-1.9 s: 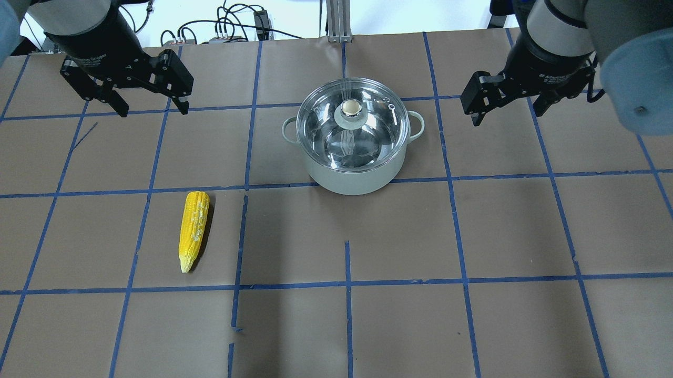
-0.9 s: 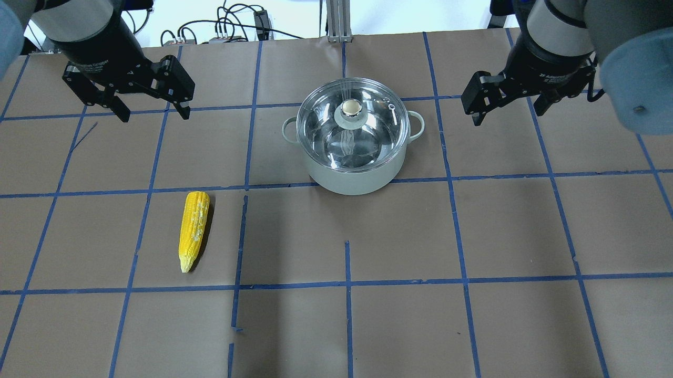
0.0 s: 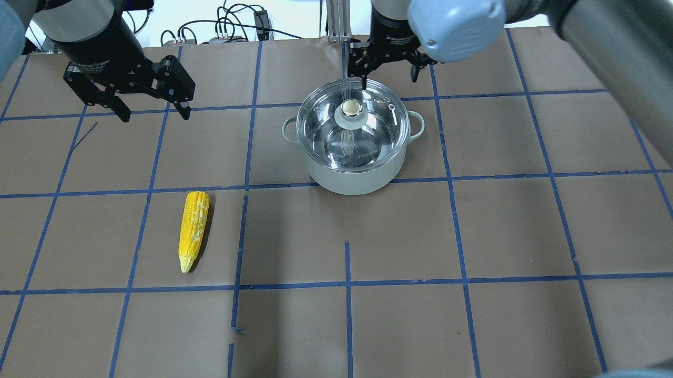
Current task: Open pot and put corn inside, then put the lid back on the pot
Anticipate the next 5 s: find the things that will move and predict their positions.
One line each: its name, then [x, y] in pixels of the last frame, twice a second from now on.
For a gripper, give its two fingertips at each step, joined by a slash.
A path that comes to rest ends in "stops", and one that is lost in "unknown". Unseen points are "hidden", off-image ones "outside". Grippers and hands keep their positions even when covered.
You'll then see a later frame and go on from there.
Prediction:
glass pot lid: [352, 124] [352, 124] [352, 124] [352, 124] [353, 123] [353, 123] [349, 124] [346, 124] [347, 121] [349, 116] [363, 99]
robot's left gripper: [131, 118]/[186, 115] [132, 119]/[187, 116] [131, 136]/[182, 135] [130, 162]/[177, 161] [132, 177]/[176, 177] [139, 184]/[181, 183] [141, 186]/[183, 186] [151, 194]/[192, 194] [158, 201]/[197, 201] [163, 209]/[202, 209] [173, 213]/[209, 213]
robot's right gripper: [366, 87]/[411, 81] [339, 96]/[379, 90] [338, 105]/[375, 98] [340, 111]/[374, 105] [340, 111]/[373, 106] [339, 111]/[367, 107] [328, 115]/[355, 110] [329, 115]/[353, 111] [332, 113]/[354, 108] [334, 107]/[356, 102] [341, 92]/[363, 87]

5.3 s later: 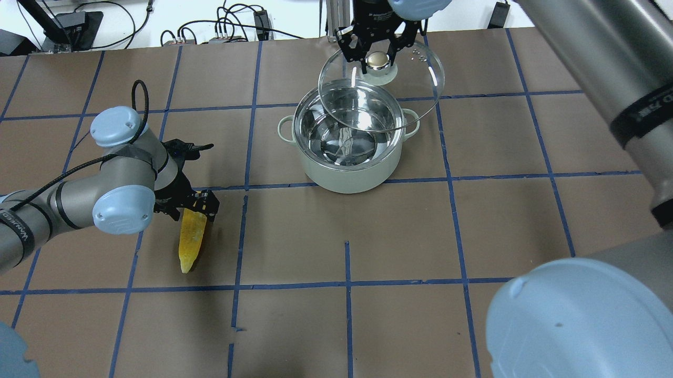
yellow corn cob: [193, 230] [191, 226] [203, 198] [250, 145] [282, 134] [311, 133] [340, 131] stops
glass pot lid: [381, 82] [464, 49] [509, 40] [511, 42] [511, 41] [511, 41] [511, 40] [506, 40] [452, 55] [392, 79] [362, 107]
robot's left gripper: [177, 216]/[212, 217] [183, 216]/[202, 216] [199, 181]/[211, 180] [241, 130]/[253, 128] [295, 103]/[307, 101] [322, 98]/[334, 97] [326, 109]/[353, 107] [312, 102]/[353, 98] [254, 88]/[299, 87] [177, 105]/[225, 104] [145, 108]/[198, 109]
robot's right gripper: [366, 71]/[390, 65] [453, 35]/[478, 29] [495, 25]/[521, 20] [498, 28]/[522, 23] [495, 28]/[520, 23] [496, 26]/[521, 22] [497, 25]/[522, 20] [496, 24]/[521, 19] [466, 30]/[491, 26] [376, 66]/[400, 63] [345, 96]/[368, 94]

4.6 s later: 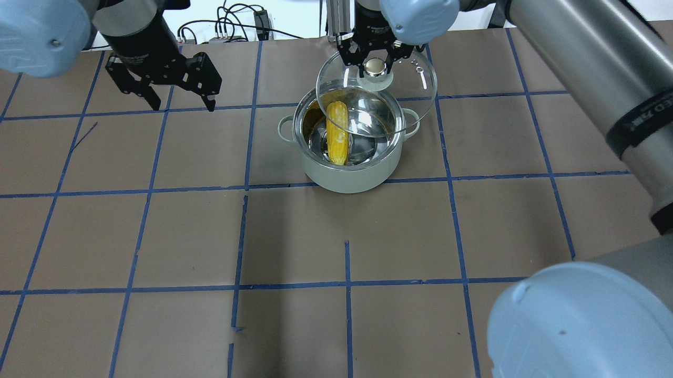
glass pot lid: [376, 88] [357, 112] [352, 119] [351, 122] stops
robot's left gripper: [163, 106]/[213, 106] [144, 108]/[196, 109] stops
robot's right gripper: [364, 74]/[388, 72] [343, 100]/[366, 98] [340, 108]/[362, 107] [339, 110]/[361, 109] [337, 112]/[359, 110] [336, 113]/[359, 112] [332, 113]/[364, 111] [357, 79]/[399, 76] [425, 40]/[472, 40] [450, 47]/[499, 44] [459, 78]/[511, 73]

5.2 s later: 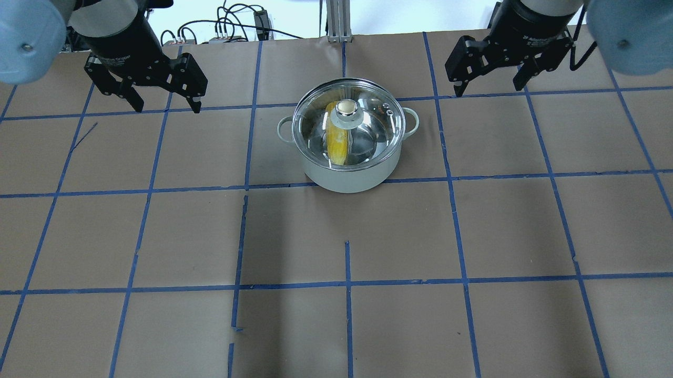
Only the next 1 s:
robot's right gripper: [458, 92]/[512, 87] [459, 114]/[514, 109] [465, 117]/[520, 111]

